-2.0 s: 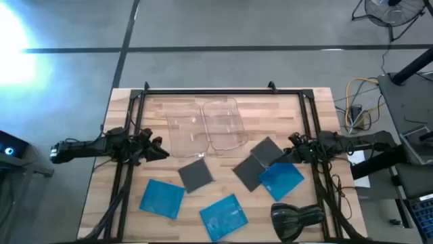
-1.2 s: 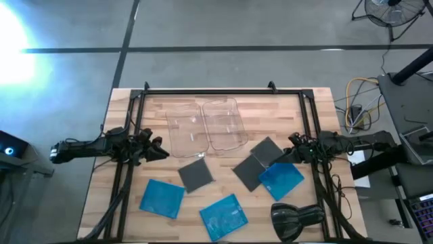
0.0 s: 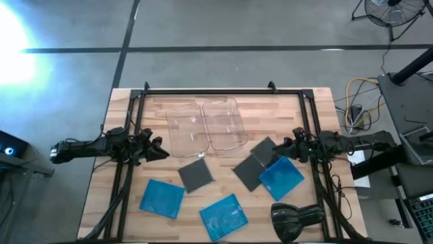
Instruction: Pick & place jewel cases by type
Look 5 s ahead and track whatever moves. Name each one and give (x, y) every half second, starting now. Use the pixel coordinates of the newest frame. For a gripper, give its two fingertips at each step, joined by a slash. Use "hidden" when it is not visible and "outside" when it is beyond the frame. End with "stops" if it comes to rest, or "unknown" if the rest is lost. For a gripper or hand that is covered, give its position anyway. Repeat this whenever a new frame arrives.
blue jewel case: (224, 218) (224, 218) (224, 218) (224, 218) (224, 218) (223, 218) (222, 218) (218, 219) (212, 220) (214, 213) (217, 198)
robot's left gripper: (170, 157)/(169, 158) (171, 154)/(170, 156) (171, 133)/(171, 134) (172, 141)/(171, 141) (171, 169)/(170, 171) (178, 199)/(178, 202) (193, 215)/(193, 218) (195, 212)/(195, 215) (199, 206)/(200, 209) (209, 215)/(208, 218) (219, 190)/(221, 192)
robot's right gripper: (275, 151)/(272, 149) (276, 139)/(273, 140) (265, 132)/(265, 133) (244, 165)/(251, 162) (237, 193)/(242, 189) (241, 202)/(245, 196) (245, 221)/(244, 212) (237, 214)/(237, 205) (235, 206)/(236, 198) (235, 210)/(236, 202) (238, 204)/(243, 198)

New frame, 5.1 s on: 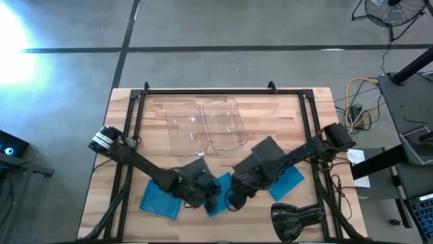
blue jewel case: (218, 195) (218, 195) (220, 192) (224, 188) (224, 188) (225, 188) (225, 189) (224, 194) (223, 199) (223, 202) (227, 197)
black jewel case: (196, 174) (196, 174) (194, 173) (189, 169) (189, 169) (189, 169) (189, 170) (189, 172) (188, 173) stops
robot's left gripper: (220, 188)/(222, 190) (208, 190)/(209, 193) (214, 200)/(215, 203) (219, 202)/(220, 205) (204, 195)/(205, 197) (210, 192)/(212, 194) (214, 191)/(215, 193) (225, 193)/(226, 196) (219, 176)/(221, 179) (214, 183)/(216, 186) (212, 174)/(215, 176)
robot's right gripper: (236, 203)/(242, 197) (230, 207)/(235, 201) (229, 194)/(234, 188) (231, 188)/(238, 183) (235, 197)/(242, 192) (234, 198)/(241, 194) (236, 202)/(243, 197) (240, 207)/(245, 201) (244, 217)/(248, 210) (239, 222)/(241, 215) (239, 223)/(242, 216)

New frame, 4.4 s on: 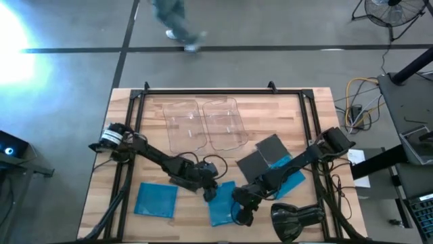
blue jewel case: (223, 203) (226, 198) (230, 193) (230, 193) (229, 194) (230, 196) (234, 201) (228, 196) (225, 196) stops
robot's left gripper: (216, 184)/(217, 187) (210, 175)/(213, 177) (217, 181)/(219, 185) (211, 170)/(213, 173) (213, 172)/(216, 175) (220, 182)/(222, 184) (229, 192)/(230, 195) (230, 194)/(232, 196) (218, 196)/(219, 199) stops
robot's right gripper: (239, 223)/(242, 216) (240, 224)/(243, 217) (235, 213)/(241, 208) (238, 208)/(245, 204) (237, 207)/(244, 203) (240, 209)/(246, 204) (240, 205)/(244, 198) (237, 201)/(241, 193) (234, 197)/(238, 190) (229, 196)/(234, 190) (229, 194)/(233, 188)

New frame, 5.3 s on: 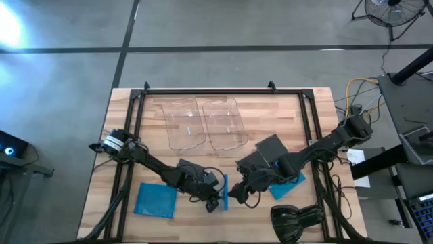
blue jewel case: (225, 192) (229, 194) (231, 197) (237, 174) (235, 116) (231, 122) (226, 129) (224, 131) (222, 131) stops
robot's left gripper: (219, 194)/(220, 197) (220, 192)/(222, 195) (218, 192)/(219, 195) (210, 193)/(212, 197) (197, 178)/(200, 179) (187, 164)/(190, 165) (180, 162)/(183, 164) stops
robot's right gripper: (228, 194)/(234, 189) (227, 194)/(234, 189) (233, 197)/(238, 194) (246, 174)/(247, 174) (241, 124)/(242, 124) (226, 117)/(230, 119) (235, 126)/(240, 123) (236, 123)/(243, 121) (230, 125)/(237, 123) (232, 130)/(239, 127) (239, 141)/(238, 130)

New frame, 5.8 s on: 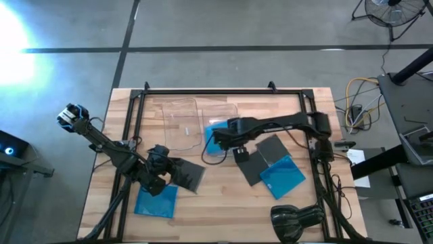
blue jewel case: (221, 137) (220, 127) (220, 122) (220, 123) (220, 122) (218, 117) (215, 110) (213, 107) (210, 107) (204, 106) (199, 105)
clear plastic bin: (182, 124) (182, 124) (182, 124) (182, 124) (181, 124) (181, 124) (181, 124) (181, 124) (178, 125) (175, 127) (171, 129)
clear plastic bin: (221, 129) (219, 127) (219, 123) (219, 123) (219, 123) (216, 119) (213, 112) (213, 110) (211, 110) (206, 109) (200, 109)
robot's right gripper: (237, 148)/(235, 137) (232, 137)/(229, 127) (230, 126)/(230, 123) (230, 126)/(230, 124) (231, 138)/(228, 126) (235, 129)/(231, 118) (229, 116)/(227, 109) (223, 107)/(226, 106) (217, 118)/(225, 118) (220, 113)/(229, 117) (221, 97)/(227, 103)

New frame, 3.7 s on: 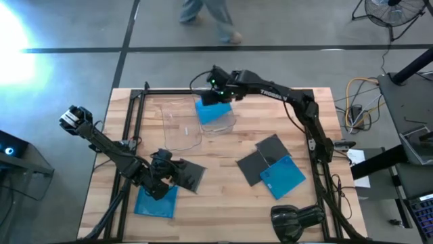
blue jewel case: (213, 107) (208, 106) (202, 106) (197, 105) (196, 105) (197, 105) (201, 108) (218, 115) (267, 161) (277, 170) (277, 170)
black jewel case: (188, 176) (189, 176) (189, 176) (189, 177) (189, 177) (189, 177) (191, 180) (195, 186) stops
clear plastic bin: (181, 124) (177, 126) (173, 128) (170, 130) (169, 131) (168, 131) (165, 136) (160, 145) stops
clear plastic bin: (214, 110) (209, 110) (203, 109) (198, 109) (198, 109) (198, 108) (203, 105) (221, 94) (220, 97) (225, 127) (228, 125)
robot's right gripper: (212, 103)/(217, 102) (216, 116)/(226, 118) (224, 108)/(231, 115) (215, 90)/(220, 94) (222, 100)/(230, 99) (219, 111)/(228, 112) (227, 123)/(228, 123) (255, 82)/(255, 82) (248, 80)/(248, 80) (241, 107)/(242, 107) (235, 102)/(240, 92)

